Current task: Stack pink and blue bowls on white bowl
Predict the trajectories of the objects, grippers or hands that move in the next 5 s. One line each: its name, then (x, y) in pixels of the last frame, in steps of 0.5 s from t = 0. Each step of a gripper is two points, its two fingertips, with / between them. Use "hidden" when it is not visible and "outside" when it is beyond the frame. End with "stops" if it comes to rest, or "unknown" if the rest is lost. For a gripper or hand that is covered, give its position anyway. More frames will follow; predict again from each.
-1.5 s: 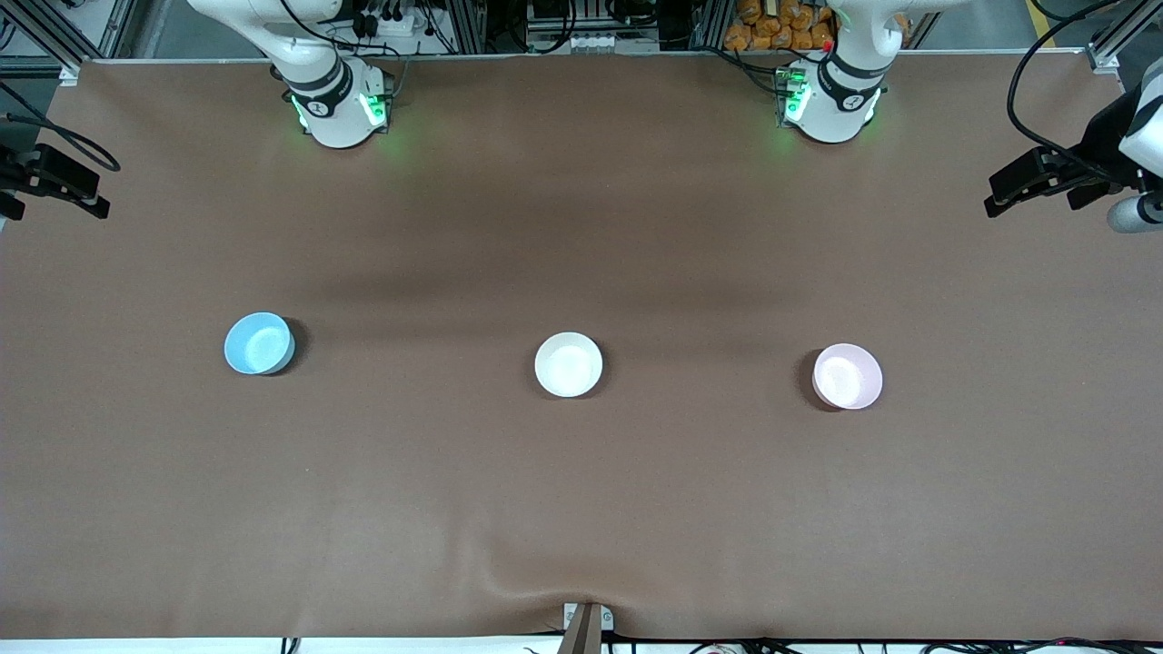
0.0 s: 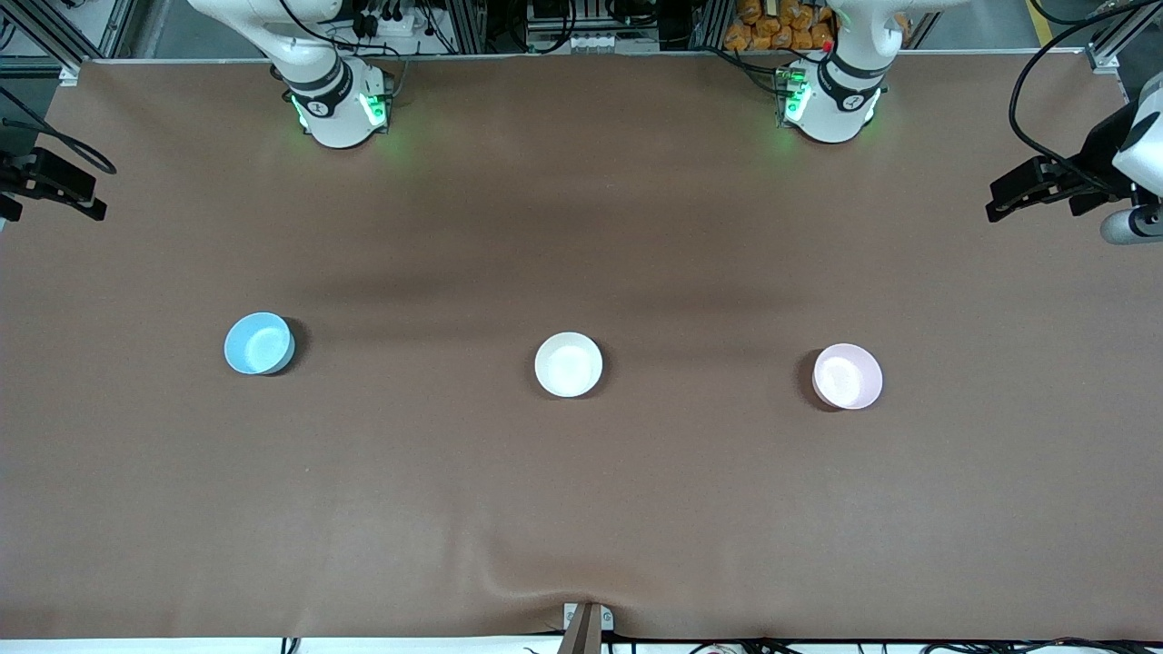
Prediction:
pink bowl: (847, 376) (847, 376) (847, 376) (847, 376) (847, 376) (847, 376) (847, 376) (847, 376) (847, 375) (849, 374) (826, 363)
robot's left gripper: (992, 215)/(1068, 209) (988, 213)/(1065, 207) (995, 203)/(1073, 197) (988, 208)/(1065, 201) (965, 236)/(1036, 230) (933, 288)/(995, 281) (894, 336)/(946, 328) (873, 365)/(907, 359) (870, 373)/(893, 369) (872, 373)/(878, 372) (858, 365)/(859, 365)

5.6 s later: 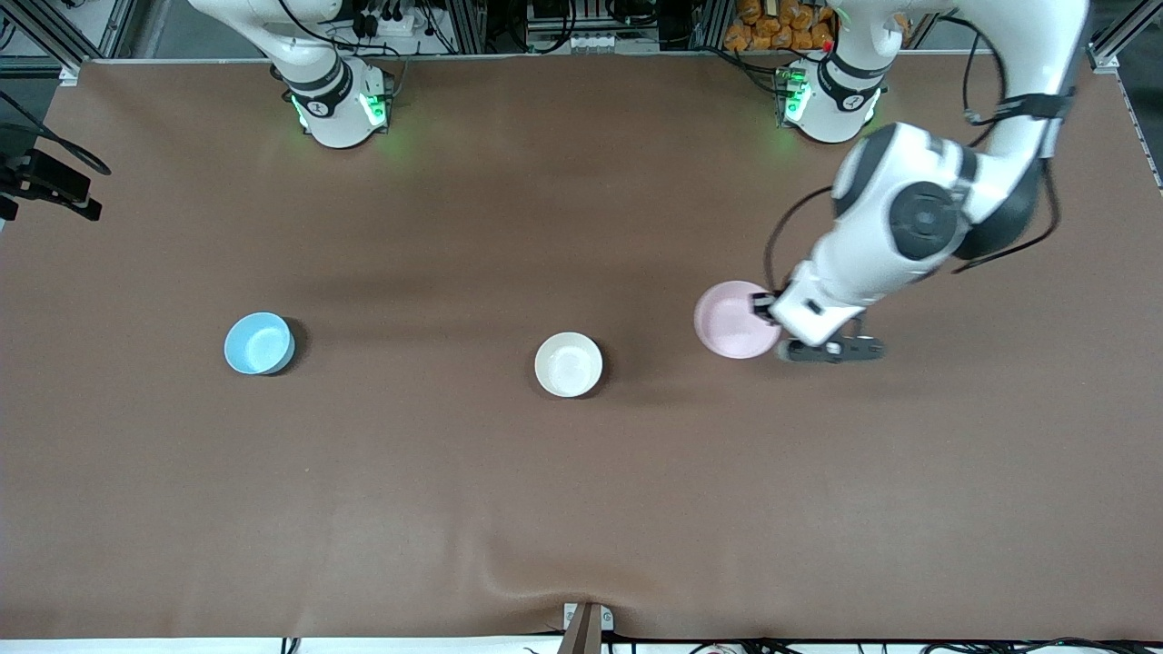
pink bowl: (736, 320) (656, 333) (600, 342) (573, 349) (567, 354) stops
robot's left gripper: (771, 319)/(773, 319) (687, 328)/(688, 328) (627, 335)/(629, 335) (598, 349)/(599, 349) (599, 350)/(600, 349) (592, 352)/(596, 352) (599, 368)/(638, 362) (781, 350)/(841, 327) (916, 310)/(986, 288) (999, 284)/(1072, 272) (1001, 258)/(1078, 247)
robot's right gripper: (18, 213)/(96, 214) (18, 213)/(96, 214) (18, 213)/(96, 214) (18, 213)/(96, 214) (17, 213)/(95, 214) (17, 213)/(95, 214) (18, 214)/(96, 214) (64, 251)/(134, 251) (62, 280)/(121, 285) (121, 330)/(170, 335) (190, 333)/(231, 337)

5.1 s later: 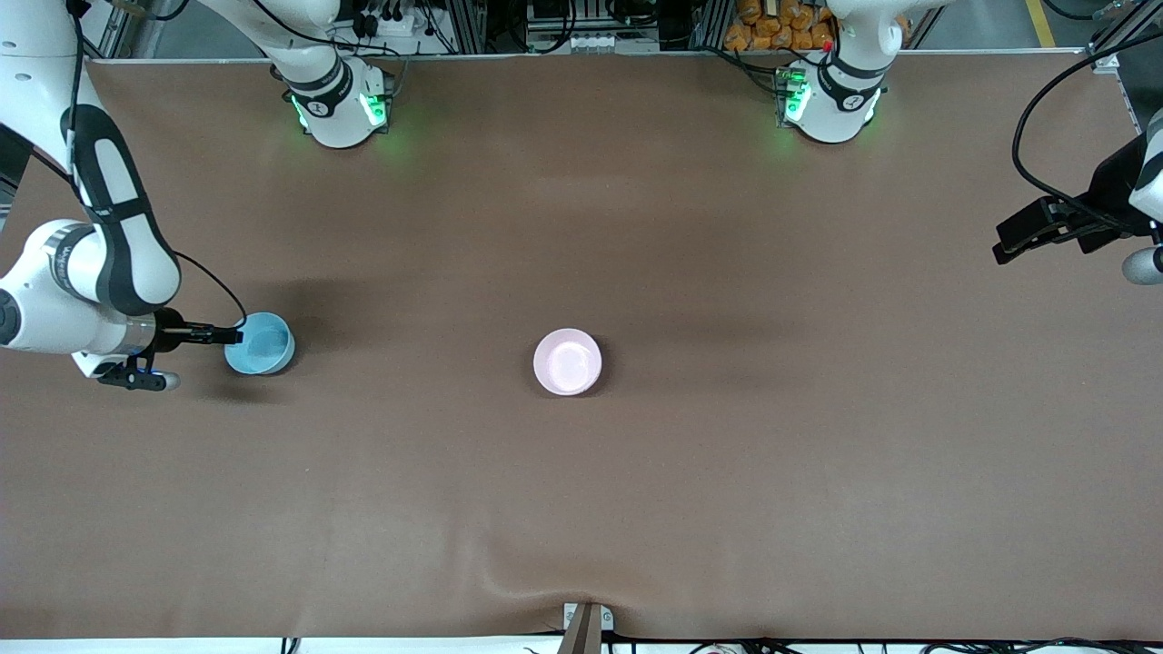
blue bowl: (260, 343) (260, 341) (271, 331) (341, 319) (450, 309) (533, 321) (554, 339) (562, 349) (567, 357) stops
robot's left gripper: (1000, 257)/(1078, 246) (981, 229)/(1059, 218) (987, 216)/(1066, 204) stops
robot's right gripper: (200, 332)/(236, 336) (224, 332)/(232, 333) (236, 324)/(237, 324) (286, 305)/(287, 305) (423, 285)/(423, 286) (512, 298)/(512, 299) (530, 317)/(531, 317) (540, 327)/(541, 328) (541, 329)/(552, 339) (496, 322)/(533, 356) (372, 349)/(423, 371)

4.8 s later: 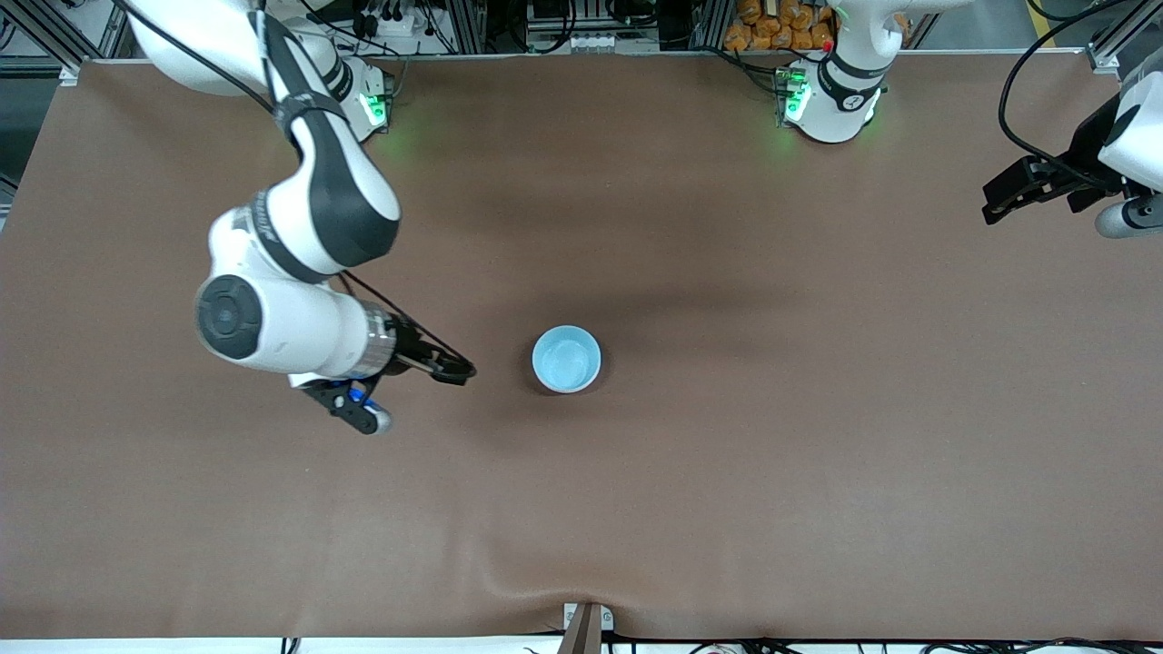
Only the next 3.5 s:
robot's right gripper: (418, 341)/(465, 368) (246, 369)/(302, 378) (90, 310)/(161, 310) (85, 218)/(154, 218) (55, 213)/(135, 212) (42, 223)/(125, 222) stops

